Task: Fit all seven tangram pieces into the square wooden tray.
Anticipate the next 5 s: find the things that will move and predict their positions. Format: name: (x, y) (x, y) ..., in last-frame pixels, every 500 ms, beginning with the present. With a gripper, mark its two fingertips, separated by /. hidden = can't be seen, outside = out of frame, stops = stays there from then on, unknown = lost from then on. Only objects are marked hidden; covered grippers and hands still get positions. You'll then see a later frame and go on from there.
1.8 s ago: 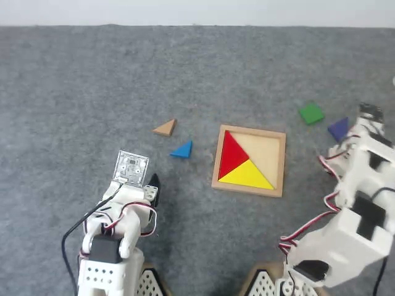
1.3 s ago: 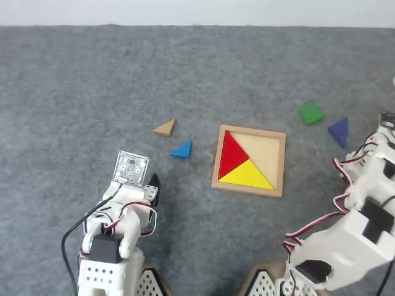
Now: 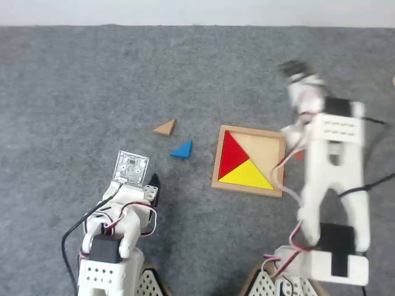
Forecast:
orange parallelogram: (306, 158) (257, 146) (246, 143) (245, 143) (244, 142) (246, 142) stops
right gripper: (302, 160)/(314, 154) (254, 151)/(263, 141) (243, 149)/(251, 138) (242, 149)/(250, 137) (250, 148)/(257, 138) (269, 147)/(279, 140) (288, 146)/(301, 142) (299, 147)/(313, 146) (296, 152)/(310, 152) (290, 153)/(304, 152) (291, 154)/(305, 152)

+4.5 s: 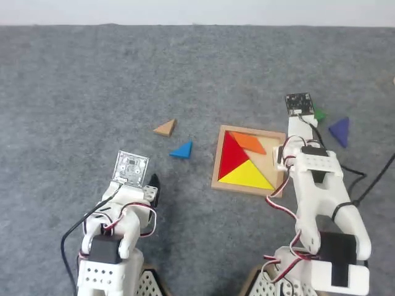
left gripper: (152, 175)/(156, 173) (152, 175)/(156, 173) (141, 152)/(152, 155) (138, 149)/(152, 152) (129, 141)/(144, 146) (146, 123)/(159, 132) (161, 125)/(174, 137) (161, 123)/(171, 133) (156, 118)/(164, 126) (189, 119)/(194, 129) (220, 129)/(222, 140)
right gripper: (290, 153)/(304, 152) (291, 154)/(305, 152) (311, 156)/(324, 156) (316, 156)/(329, 156) (311, 162)/(324, 162) (313, 172)/(326, 172) stops

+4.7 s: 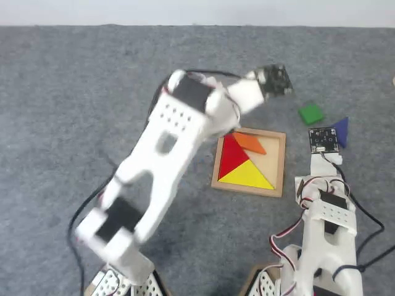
left gripper: (213, 122)/(216, 133) (225, 134)/(227, 145) (241, 145)/(241, 156) (248, 147)/(249, 158) (243, 150)/(243, 161) (245, 150)/(245, 161) (249, 149)/(249, 159) (246, 145)/(247, 156) (241, 141)/(244, 151) (239, 136)/(242, 147) (241, 137)/(245, 147)

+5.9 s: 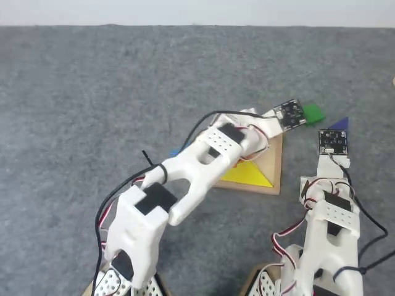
green square: (312, 114) (312, 114) (312, 114) (312, 114) (312, 114) (312, 114) hidden hidden (315, 126) hidden hidden
left gripper: (246, 138)/(251, 148) (239, 131)/(245, 142) (222, 131)/(230, 139) (197, 135)/(206, 139) (158, 146)/(168, 149) stops
right gripper: (318, 173)/(331, 173) (318, 173)/(331, 173) (318, 173)/(331, 173) (318, 173)/(331, 173) (318, 166)/(332, 166) (320, 134)/(338, 129) (300, 118)/(319, 106) (301, 123)/(319, 112) (302, 135)/(319, 123) (283, 147)/(300, 135) (264, 159)/(280, 147)

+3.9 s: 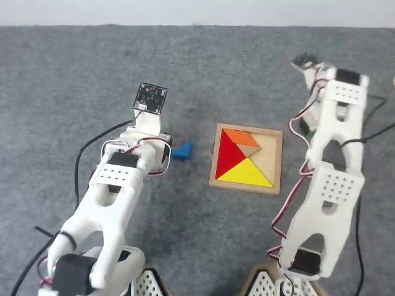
green square: (315, 126) hidden hidden hidden hidden (260, 159) (260, 159) (260, 159) (259, 161) (258, 164) (257, 165)
right gripper: (306, 133)/(323, 121) (287, 145)/(304, 133) (268, 157)/(284, 145) (257, 164)/(272, 151) (256, 161)/(271, 148) (262, 154)/(278, 142) (282, 151)/(297, 140) (311, 141)/(327, 131) (295, 139)/(311, 129) (280, 138)/(295, 127) (294, 133)/(311, 125)

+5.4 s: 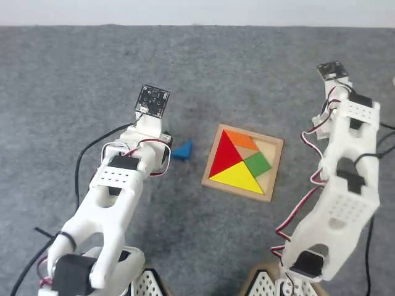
purple triangle: hidden hidden hidden hidden hidden hidden hidden (333, 125) hidden hidden (335, 134)
right gripper: (322, 128)/(341, 124) (321, 128)/(341, 126) (321, 128)/(342, 128) (320, 128)/(343, 129) (319, 126)/(341, 128) (322, 127)/(340, 130) (321, 127)/(337, 130) (328, 117)/(339, 128) (317, 128)/(332, 134) (326, 130)/(341, 137) (331, 132)/(346, 139)

